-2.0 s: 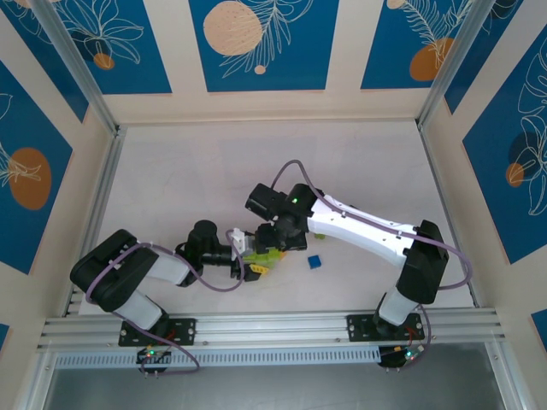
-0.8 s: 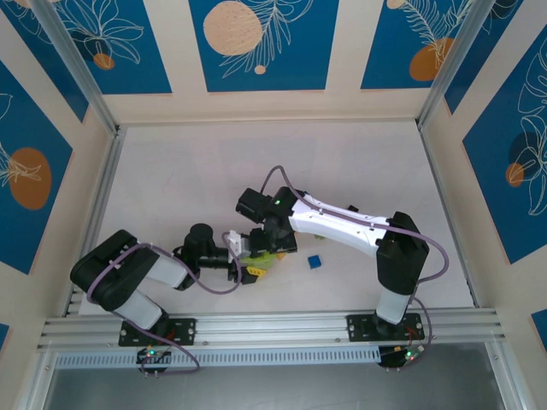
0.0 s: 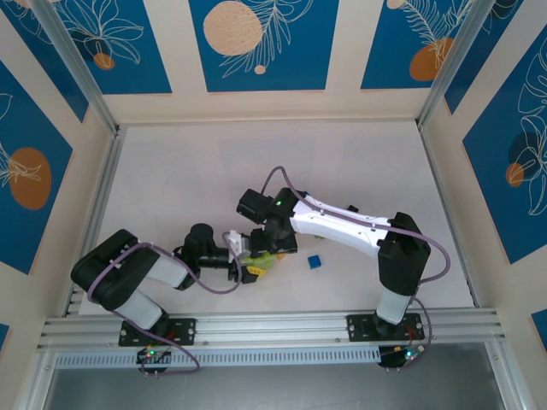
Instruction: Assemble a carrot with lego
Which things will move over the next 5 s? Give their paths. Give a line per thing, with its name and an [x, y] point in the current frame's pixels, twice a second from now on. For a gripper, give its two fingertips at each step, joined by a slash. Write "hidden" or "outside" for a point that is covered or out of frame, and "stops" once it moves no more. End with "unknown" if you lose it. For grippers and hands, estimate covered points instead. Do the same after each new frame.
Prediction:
green and orange lego assembly: [262, 258] [262, 257] [263, 255] [260, 253] [254, 232] [246, 192] [237, 192] [238, 198] [239, 204] [240, 209] [240, 209]
robot's left gripper: [265, 250]/[266, 271] [266, 248]/[267, 269] [265, 251]/[266, 267] [262, 254]/[264, 263] [258, 241]/[260, 249] [247, 194]/[250, 197] [235, 192]/[240, 191] [232, 204]/[239, 201] [225, 200]/[234, 197] [222, 190]/[236, 189] [238, 205]/[253, 217]
robot's right gripper: [260, 255]/[282, 251] [264, 251]/[288, 246] [261, 239]/[286, 233] [265, 242]/[289, 237] [288, 215]/[313, 210] [306, 218]/[330, 213] [312, 219]/[335, 214] [311, 222]/[334, 218] [311, 224]/[333, 220] [308, 228]/[330, 224] [290, 232]/[310, 224]

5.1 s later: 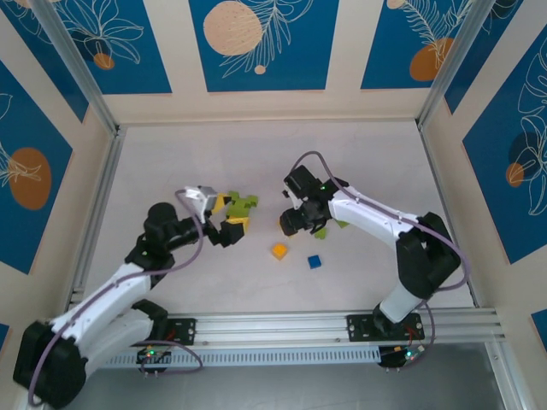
long orange lego brick: [287, 226] [287, 226] [287, 226] [289, 227] [286, 234] [283, 242] [283, 243] stops
robot's right gripper: [289, 228]/[307, 220] [277, 221]/[294, 212] [279, 229]/[294, 220] [282, 229]/[293, 223] [286, 229]/[294, 225] [277, 243]/[285, 238] [279, 249]/[286, 243] stops

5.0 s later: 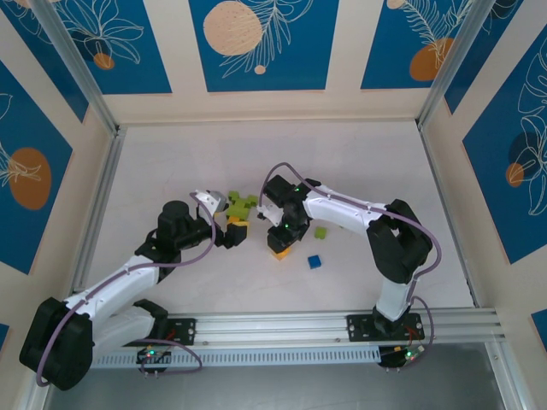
long orange lego brick: [281, 246] [281, 246] [281, 247] [282, 249] [284, 253] [287, 252] [290, 254] [290, 255] [286, 254] [284, 253] [283, 252]
robot's right gripper: [277, 250]/[284, 244] [277, 251]/[283, 245] [277, 251]/[284, 245] [277, 252]/[283, 245] [280, 258]/[286, 252] [283, 256]/[289, 251] [287, 253]/[293, 249] [285, 256]/[292, 252] [281, 256]/[288, 252] [282, 253]/[288, 249] [280, 250]/[286, 246]

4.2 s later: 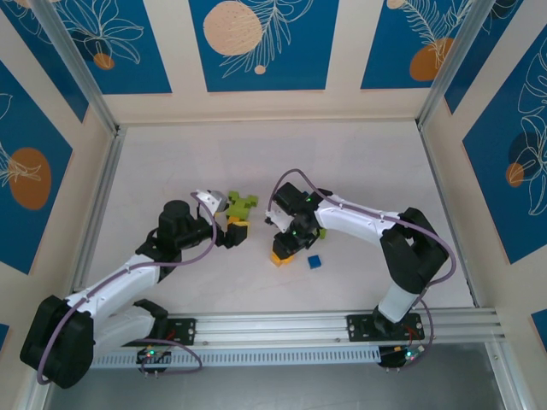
robot's right gripper: [280, 255]/[286, 251] [282, 250]/[288, 246] [280, 252]/[286, 248] [276, 253]/[282, 248] [276, 253]/[282, 249] [279, 255]/[285, 250] [278, 255]/[284, 250] [277, 256]/[283, 251] [277, 257]/[284, 253] [276, 256]/[283, 252] [271, 250]/[277, 245]

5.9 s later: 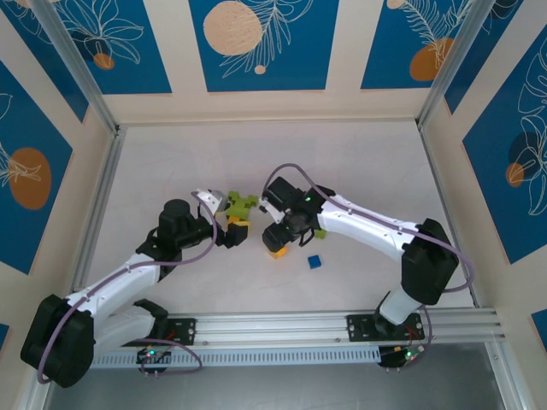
long blue lego brick: hidden [308, 201] [308, 201] [309, 201] [309, 202] [309, 209] [279, 235] [279, 239] [278, 242] stops
robot's right gripper: [273, 242]/[289, 230] [301, 208]/[319, 199] [300, 197]/[316, 189] [302, 202]/[315, 196] [304, 202]/[313, 198] [305, 208]/[312, 206] [275, 234]/[281, 229] [274, 239]/[280, 234] [273, 241]/[280, 237] [273, 245]/[279, 240] [273, 246]/[279, 241]

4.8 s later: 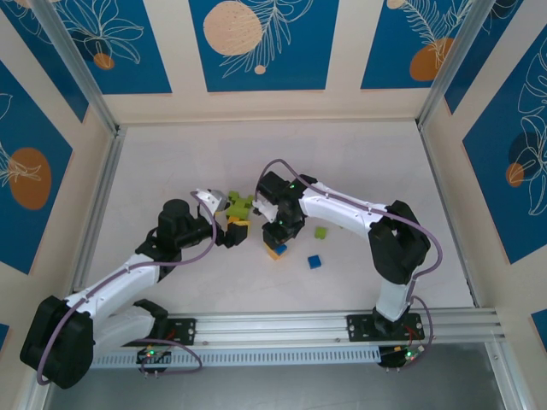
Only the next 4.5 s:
robot's right gripper: [273, 245]/[279, 241] [273, 247]/[279, 242] [273, 247]/[279, 242] [272, 253]/[288, 242] [299, 233]/[319, 226] [308, 236]/[327, 233] [305, 233]/[322, 230] [303, 232]/[321, 229] [301, 227]/[318, 223] [304, 217]/[321, 215]

